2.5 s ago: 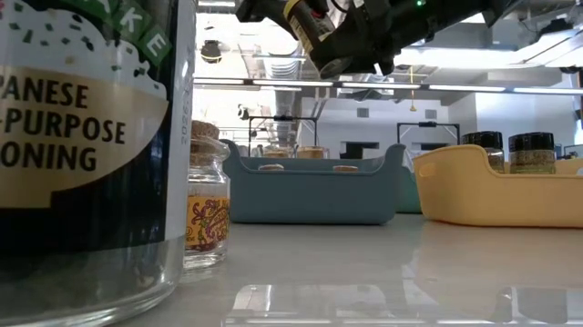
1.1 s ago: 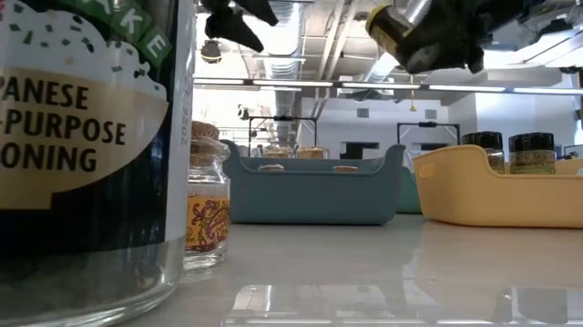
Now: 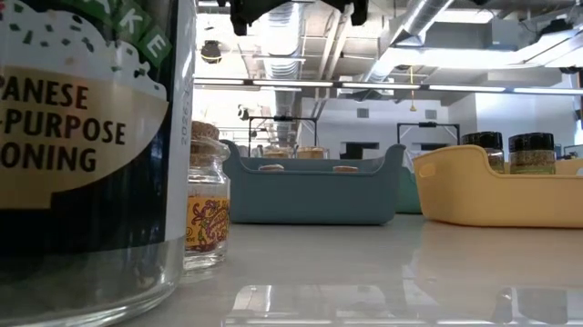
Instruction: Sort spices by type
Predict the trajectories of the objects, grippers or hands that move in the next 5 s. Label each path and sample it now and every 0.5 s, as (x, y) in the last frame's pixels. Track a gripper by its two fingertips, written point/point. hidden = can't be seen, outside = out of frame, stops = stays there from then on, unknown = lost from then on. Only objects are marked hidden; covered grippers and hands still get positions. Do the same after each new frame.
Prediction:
small glass jar with cork lid: (345, 192) (345, 192) (345, 192) (345, 192) (345, 192) (345, 192) (345, 192) (345, 192) (338, 191) (328, 191) (322, 191)
robot's right gripper: outside outside outside outside/(296, 4) outside/(296, 4) outside/(296, 8) outside/(296, 14) outside/(296, 14) outside/(300, 24) outside/(301, 33) (288, 35)/(308, 63)

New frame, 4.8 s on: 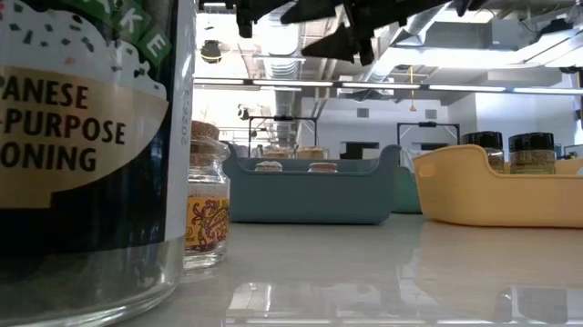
small glass jar with cork lid: (322, 191) (322, 191) (322, 191) (322, 191) (322, 191) (322, 191) (322, 191) (322, 191) (349, 192) (355, 193) (355, 193)
robot's left gripper: outside outside outside outside (217, 8)/outside (192, 66)/(190, 45) (191, 72)/(190, 52) (191, 73)/(190, 52) (191, 73)/(190, 52) (191, 72)/(190, 51) (200, 41)/(198, 17)
robot's right gripper: (285, 21)/(304, 52) (290, 41)/(309, 67) (290, 42)/(309, 68) (290, 41)/(309, 68) (288, 36)/(308, 64) (289, 47)/(306, 67) (299, 118)/(303, 123) (294, 176)/(295, 172) (302, 215)/(301, 207) (297, 125)/(302, 126) (386, 58)/(395, 63)

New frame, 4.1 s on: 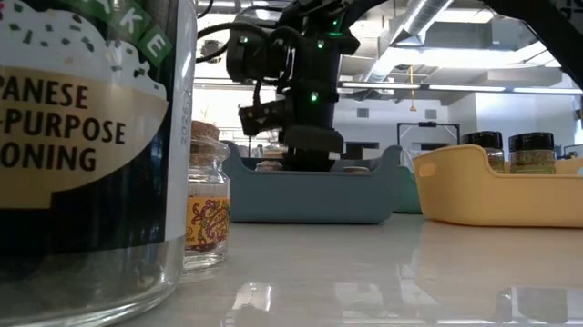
brown spice bottle with yellow cap: hidden hidden hidden (401, 33) (401, 31) (403, 29) (403, 25) (389, 11) (372, 2) (368, 2) (368, 4)
robot's left gripper: (191, 73)/(190, 52) (191, 72)/(191, 51) (201, 31)/(199, 7) (263, 24)/(267, 5) (342, 29)/(353, 9) (361, 34)/(379, 11) (365, 28)/outside outside outside outside outside
robot's right gripper: (301, 209)/(301, 202) (301, 96)/(307, 98) (393, 56)/(404, 64) (386, 39)/(388, 60) (385, 39)/(387, 58) (390, 36)/(391, 55) (389, 30)/(389, 50) outside/(375, 25) outside/(351, 7) outside/(349, 8) outside/(349, 13)

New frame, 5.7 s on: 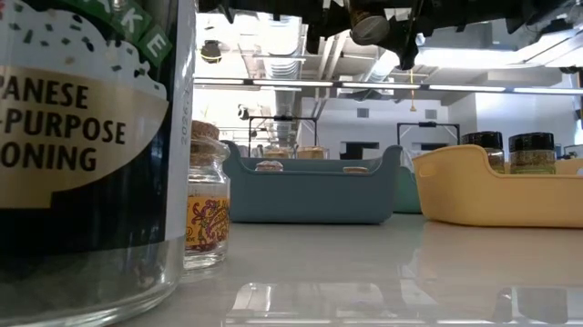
brown spice bottle with yellow cap: (366, 14) (364, 15) (362, 13) (353, 9) (352, 8) (335, 11) (313, 15) (295, 30) (292, 33) stops
robot's left gripper: (378, 2)/outside (372, 9)/outside (371, 6)/outside (370, 3)/outside (371, 4)/outside (372, 6)/outside outside (309, 39)/(312, 28) stops
robot's right gripper: (352, 7)/(351, 37) (352, 8)/(351, 37) (346, 3)/(346, 33) outside/(336, 24) outside/(336, 24) outside/(335, 36) (366, 9)/(364, 48) outside/(369, 13) outside/(324, 9) (304, 2)/(304, 19) (296, 5)/(296, 19)

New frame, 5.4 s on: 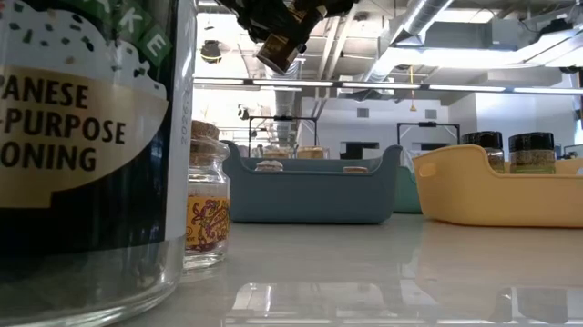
brown spice bottle with yellow cap: (291, 34) (288, 33) (330, 69) (395, 100) (422, 140) (421, 166) (420, 182) stops
robot's left gripper: (308, 37)/(311, 28) (307, 39)/(310, 28) (291, 41)/(296, 24) (240, 41)/(242, 16) (227, 42)/(228, 15) (225, 49)/(225, 23) (222, 54)/(225, 30) stops
robot's right gripper: (299, 11)/(299, 22) (299, 11)/(300, 24) (324, 38)/(328, 50) (393, 75)/(399, 82) (409, 131)/(421, 130) (402, 161)/(415, 159) (405, 168)/(420, 167) stops

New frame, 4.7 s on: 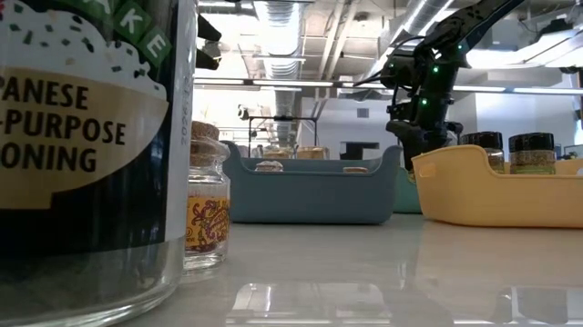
robot's left gripper: (222, 55)/(225, 29) (222, 55)/(225, 29) (222, 54)/(225, 26) (222, 54)/(225, 26) (222, 54)/(225, 26) (222, 55)/(225, 25) (222, 54)/(225, 26) (184, 68)/(188, 50) (73, 90)/(68, 78) (63, 117)/(46, 112) (16, 133)/outside
robot's right gripper: (406, 169)/(422, 167) (406, 169)/(422, 167) (404, 169)/(420, 166) (403, 169)/(420, 166) (401, 161)/(423, 159) (409, 113)/(434, 118) (412, 77)/(439, 93) (410, 64)/(439, 85) (407, 69)/(437, 90) stops

